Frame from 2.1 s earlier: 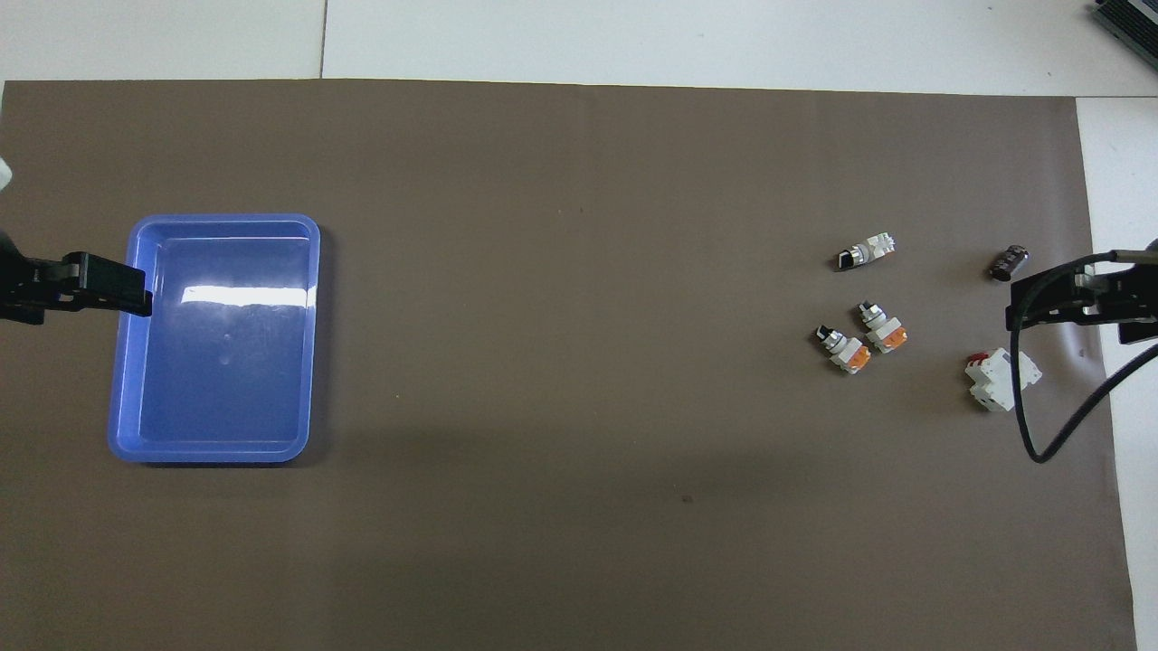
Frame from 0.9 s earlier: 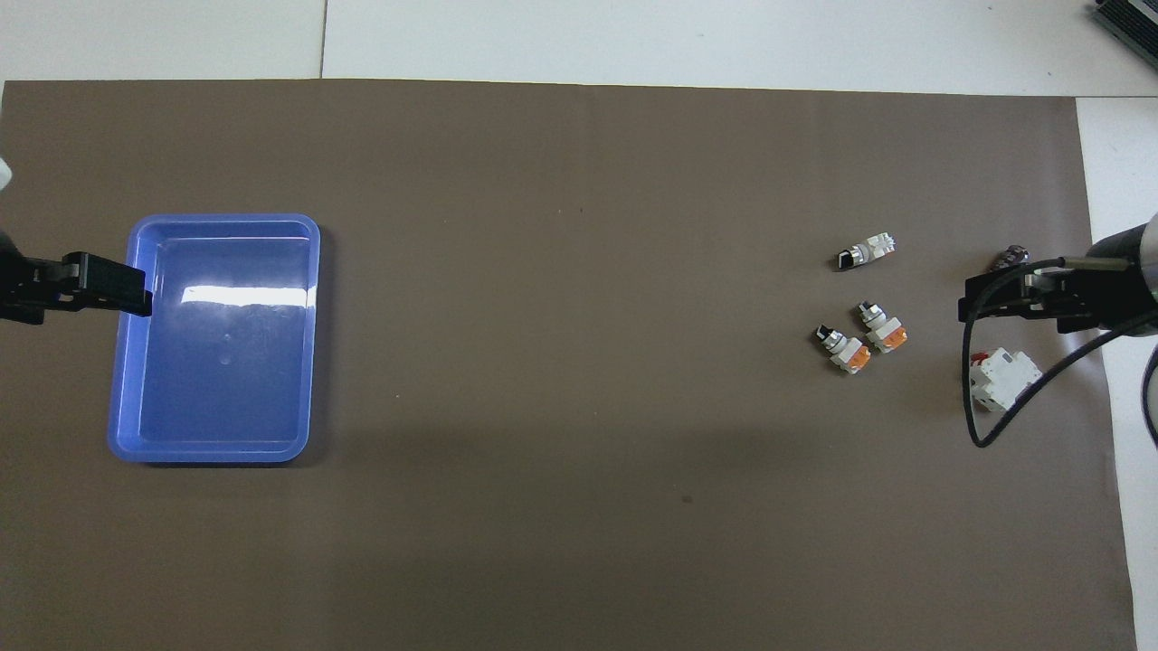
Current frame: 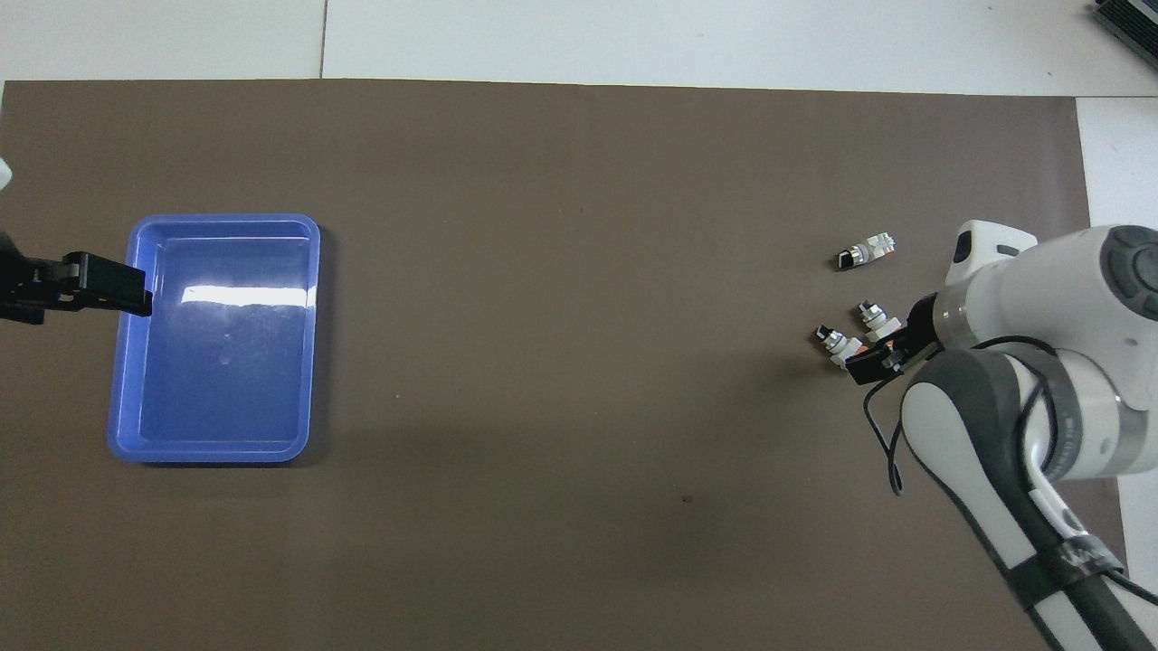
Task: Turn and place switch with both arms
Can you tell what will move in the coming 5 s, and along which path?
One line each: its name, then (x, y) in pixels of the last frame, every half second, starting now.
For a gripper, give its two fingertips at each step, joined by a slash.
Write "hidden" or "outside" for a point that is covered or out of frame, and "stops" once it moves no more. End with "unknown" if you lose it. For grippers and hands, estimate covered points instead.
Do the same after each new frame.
white and orange rotary switch with black knob: (843, 349) (843, 349) (843, 349) (841, 349) (832, 349) (798, 340) (649, 328) (520, 322) (482, 343) stops
robot's left gripper: (138, 302)/(36, 310) (138, 302)/(36, 310) (138, 302)/(36, 310) (138, 302)/(36, 310) (140, 302)/(37, 310) (156, 304)/(53, 309) (164, 303)/(64, 311) (255, 304)/(190, 332) (401, 298)/(361, 334) (421, 297)/(390, 333) (423, 303)/(401, 330)
robot's right gripper: (904, 326)/(850, 366) (861, 321)/(820, 368) (868, 319)/(832, 369) (860, 339)/(836, 377) (851, 342)/(839, 366) (792, 306)/(786, 335) (624, 310)/(619, 345) (527, 304)/(519, 344) (496, 322)/(488, 362) stops

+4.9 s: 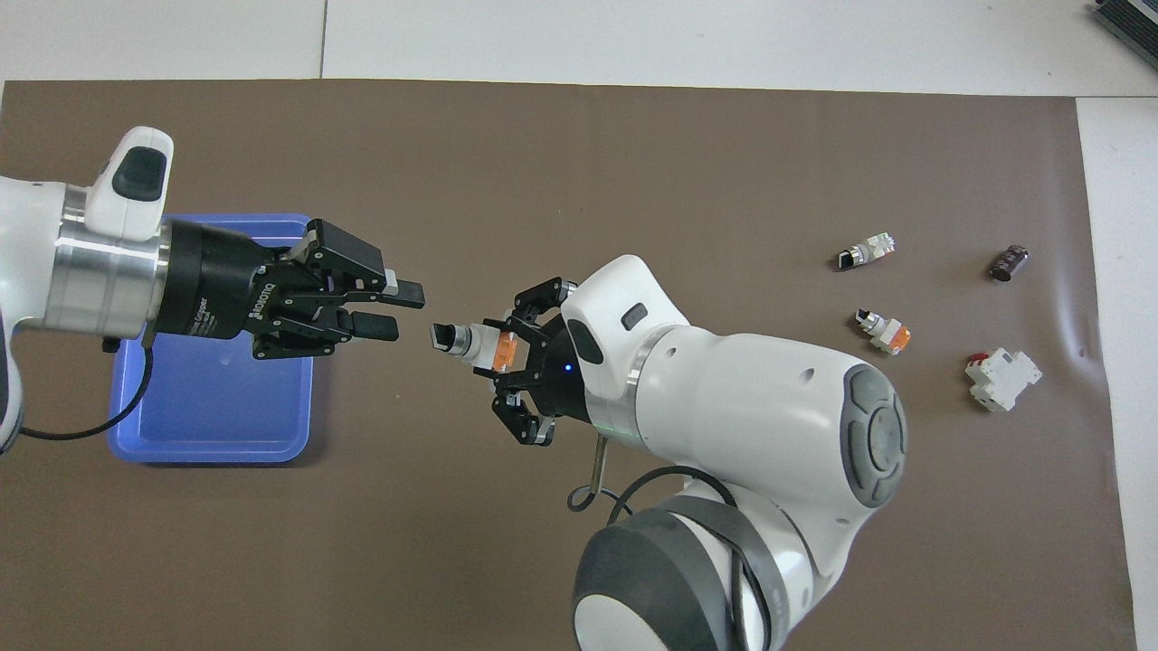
white and orange rotary switch with black knob: (476, 344) (476, 344) (476, 341) (476, 338) (478, 337) (480, 336) (481, 335) (481, 331) (486, 323) (486, 318) (481, 311)
robot's left gripper: (419, 297)/(395, 328) (439, 312)/(419, 336) (439, 313)/(425, 330) (445, 309)/(435, 322) (444, 312)/(438, 318) (442, 312)/(437, 321) (439, 315)/(438, 327) (437, 316)/(439, 327) (442, 313)/(446, 321) (443, 309)/(447, 316) (440, 299)/(444, 306)
robot's right gripper: (491, 322)/(482, 362) (491, 321)/(481, 361) (490, 320)/(480, 360) (491, 317)/(481, 358) (493, 315)/(483, 355) (494, 314)/(483, 355) (496, 313)/(485, 353) (496, 309)/(485, 349) (500, 301)/(489, 342) (501, 298)/(489, 338) (503, 292)/(478, 355)

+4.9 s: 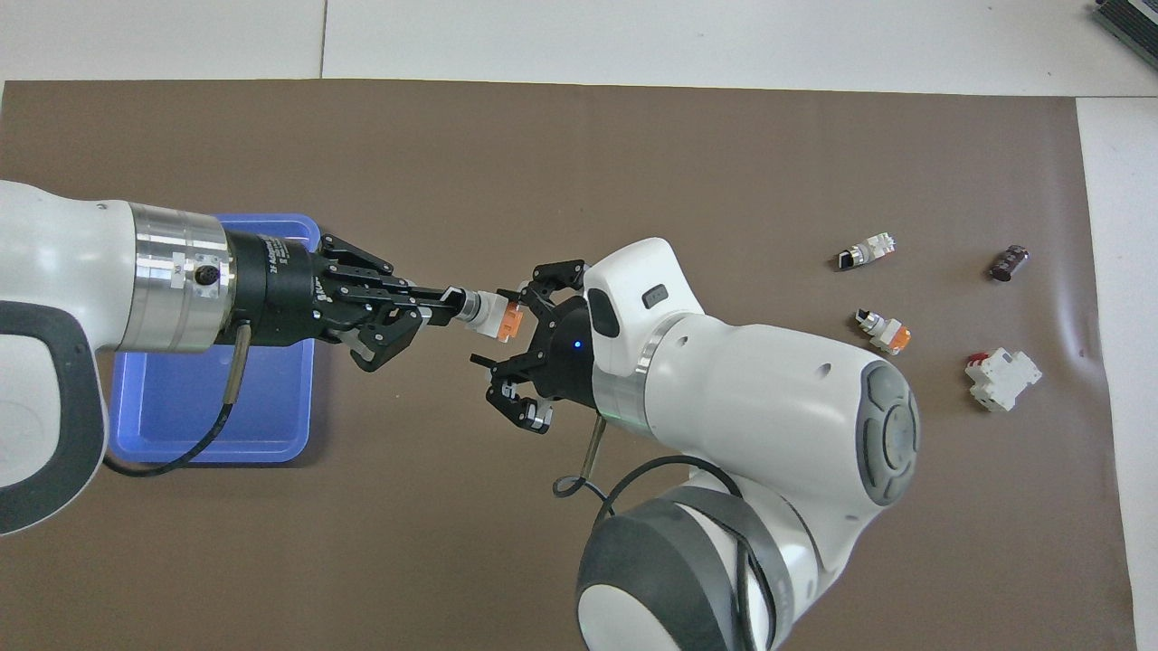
white and orange rotary switch with black knob: (483, 313) (467, 294) (425, 298) (307, 308) (173, 344) (153, 373) (156, 394) (152, 411) stops
robot's left gripper: (441, 301)/(445, 309) (423, 284)/(428, 292) (390, 289)/(394, 298) (247, 300)/(249, 309) (88, 331)/(85, 339) (135, 369)/(129, 375) (126, 390)/(119, 393) (139, 348)/(87, 368) (205, 272)/(145, 280) (217, 274)/(149, 278) (173, 306)/(92, 308)
robot's right gripper: (502, 295)/(480, 350) (514, 288)/(478, 380) (669, 239)/(628, 320) (824, 226)/(781, 298) (943, 224)/(868, 262) (1057, 247)/(960, 256) (1146, 291)/(1043, 279) (1139, 301)/(1039, 288) (1155, 307)/(1054, 293) (1129, 307)/(1026, 298) (1138, 310)/(1031, 302)

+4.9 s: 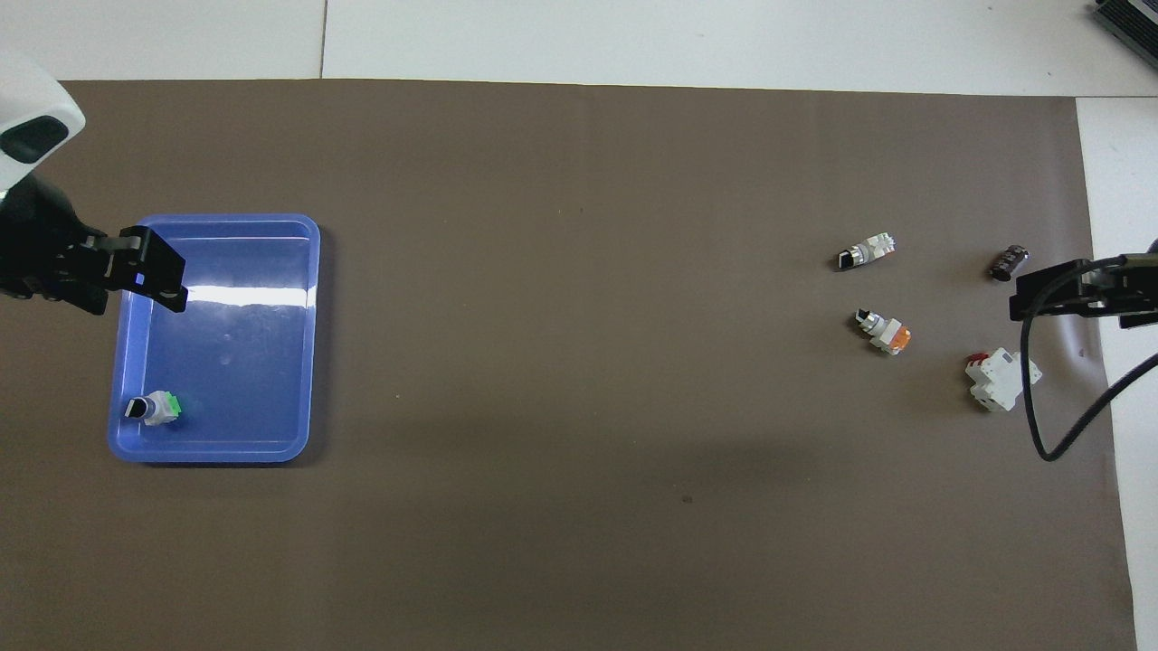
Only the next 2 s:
robot's left gripper: (175, 298)/(99, 301) (210, 343)/(108, 340) (194, 298)/(89, 301) (155, 293)/(52, 295) (167, 287)/(65, 293)

